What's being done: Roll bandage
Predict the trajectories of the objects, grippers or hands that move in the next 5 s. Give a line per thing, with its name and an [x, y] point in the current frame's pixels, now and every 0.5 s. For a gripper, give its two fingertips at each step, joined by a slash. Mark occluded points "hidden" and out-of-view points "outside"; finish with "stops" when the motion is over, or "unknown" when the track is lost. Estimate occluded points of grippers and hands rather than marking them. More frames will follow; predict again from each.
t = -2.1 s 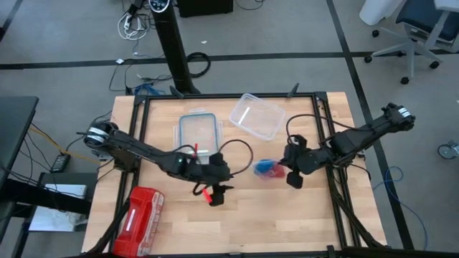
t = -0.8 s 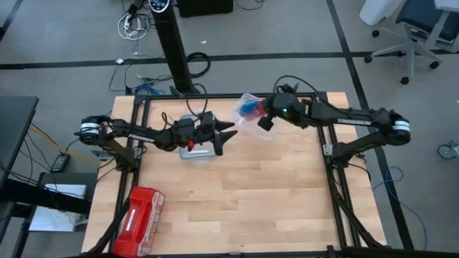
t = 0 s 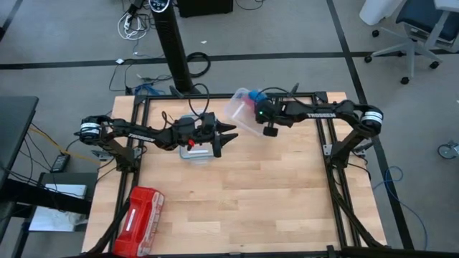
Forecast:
bag of red and blue bandages: [253, 100] [255, 109] [260, 121] [268, 141] [269, 153] [265, 148] [261, 144] [259, 147] stops
clear plastic container: [252, 113] [251, 113] [257, 119] [268, 135] [273, 149] [273, 152] [273, 154] [267, 152] [262, 149] [260, 148] [260, 145]
robot's right gripper: [267, 114]/[267, 113] [262, 123]/[262, 123] [271, 138]/[271, 138] [276, 156]/[276, 156] [285, 172]/[285, 172] [280, 145]/[280, 145] [271, 133]/[271, 133] [274, 143]/[274, 142] [276, 153]/[276, 152] [285, 150]/[282, 145] [269, 157]/[267, 151]

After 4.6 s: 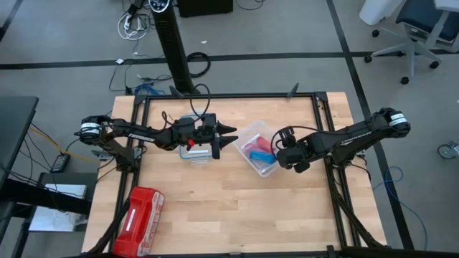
clear lid with blue rim: [198, 135] [198, 135] [198, 135] [198, 135] [198, 135] [198, 135] [198, 135] [198, 135] [200, 135] [203, 135] [207, 135]
robot's left gripper: [237, 130]/[238, 137] [237, 130]/[238, 137] [237, 132]/[238, 139] [236, 135]/[237, 143] [217, 139]/[219, 147] [203, 157]/[204, 167] [200, 167]/[201, 175] [198, 159]/[199, 167] [198, 158]/[198, 163] [199, 159]/[199, 159] [206, 159]/[206, 159]
robot's right gripper: [285, 150]/[283, 145] [267, 158]/[265, 153] [268, 159]/[267, 155] [265, 156]/[265, 153] [241, 166]/[241, 163] [232, 163]/[233, 160] [233, 163]/[234, 161] [234, 164]/[234, 161] [234, 164]/[234, 161] [234, 165]/[234, 163] [240, 161]/[240, 159]

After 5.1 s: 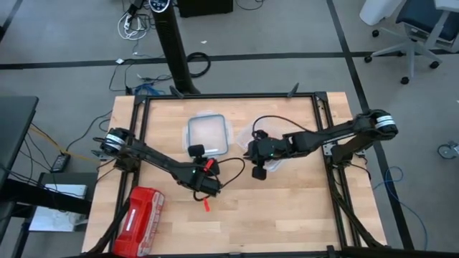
bag of red and blue bandages: [265, 148] [263, 147] [268, 144] [267, 145] [264, 150] [261, 154] [258, 158] [260, 160] [260, 167] [260, 174] [263, 176]
clear plastic container: [264, 145] [265, 144] [269, 142] [267, 142] [264, 146] [262, 150] [260, 154] [262, 157] [263, 163] [264, 171] [266, 173]
clear lid with blue rim: [208, 135] [212, 138] [219, 131] [222, 123] [233, 126] [244, 130] [254, 135] [255, 138] [258, 144] [257, 148] [254, 150]
robot's left gripper: [207, 158]/[207, 158] [213, 157]/[213, 157] [219, 144]/[219, 144] [223, 131]/[223, 131] [231, 130]/[231, 130] [238, 132]/[238, 132] [245, 135]/[245, 135] [246, 137]/[246, 137] [247, 147]/[247, 147] [245, 153]/[245, 153] [246, 163]/[246, 163]
robot's right gripper: [243, 159]/[243, 156] [255, 155]/[256, 152] [269, 151]/[269, 149] [269, 155]/[269, 154] [249, 166]/[249, 165] [263, 150]/[263, 149] [281, 144]/[282, 142] [283, 143]/[286, 140] [278, 156]/[280, 153] [275, 177]/[275, 172] [273, 165]/[274, 160]

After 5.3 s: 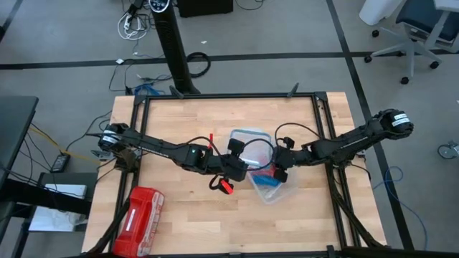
bag of red and blue bandages: [266, 176] [265, 174] [265, 173] [265, 173] [263, 172] [262, 172] [262, 172] [262, 172] [259, 168] [252, 164] [245, 160]
clear plastic container: [270, 176] [270, 177] [268, 177] [267, 176] [266, 176] [265, 176] [265, 176] [265, 176] [261, 171] [254, 167] [247, 163]
clear lid with blue rim: [250, 149] [240, 145] [236, 143] [233, 142] [233, 142] [234, 137] [236, 136] [245, 139] [252, 143] [248, 148] [243, 152]
robot's left gripper: [247, 165]/[247, 165] [247, 160]/[247, 160] [239, 166]/[239, 166] [235, 171]/[235, 180] [234, 165]/[235, 174] [234, 160]/[234, 166] [236, 153]/[236, 154] [244, 155]/[244, 156] [251, 160]/[251, 161] [251, 174]/[251, 175] [248, 178]/[248, 178]
robot's right gripper: [270, 161]/[271, 157] [270, 158]/[270, 155] [279, 184]/[278, 180] [282, 180]/[282, 177] [281, 180]/[282, 176] [281, 181]/[282, 178] [281, 184]/[282, 180] [289, 202]/[289, 199] [280, 191]/[280, 189] [268, 183]/[269, 181] [261, 178]/[262, 176]

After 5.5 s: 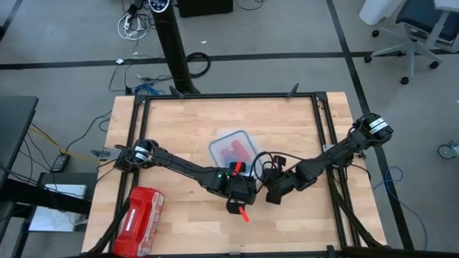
robot's left gripper: [245, 184]/[245, 189] [246, 183]/[245, 190] [250, 181]/[249, 188] [253, 178]/[252, 185] [255, 177]/[254, 184] [259, 173]/[258, 180] [259, 192]/[258, 199] [262, 203]/[261, 210] [270, 201]/[272, 209] [240, 186]/[245, 191] [247, 194]/[251, 200]
robot's right gripper: [264, 179]/[264, 177] [265, 180]/[265, 178] [272, 180]/[273, 178] [278, 175]/[279, 173] [280, 169]/[281, 167] [282, 169]/[283, 167] [286, 163]/[286, 162] [297, 158]/[297, 158] [295, 157]/[295, 156] [287, 158]/[287, 157] [278, 158]/[278, 158]

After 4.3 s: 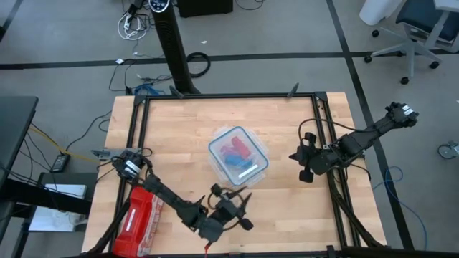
clear plastic container: [239, 157] [239, 157] [239, 157] [239, 157] [239, 157] [239, 157] [240, 157] [243, 156] [245, 156] stops
clear lid with blue rim: [238, 156] [238, 156] [238, 156] [238, 156] [238, 156] [239, 156] [240, 155] [242, 155] [244, 154] stops
robot's left gripper: [248, 186]/[253, 192] [240, 190]/[246, 196] [243, 183]/[247, 190] [222, 178]/[226, 183] [212, 181]/[217, 186] [206, 169]/[211, 173] [212, 162]/[215, 167] [215, 158]/[219, 163] [216, 158]/[220, 163] stops
robot's right gripper: [290, 157]/[290, 157] [281, 158]/[281, 158] [277, 157]/[277, 157] [277, 150]/[277, 150] [275, 149]/[275, 149] [270, 145]/[270, 144] [267, 144]/[267, 144] [269, 148]/[269, 147] [273, 156]/[273, 156] stops

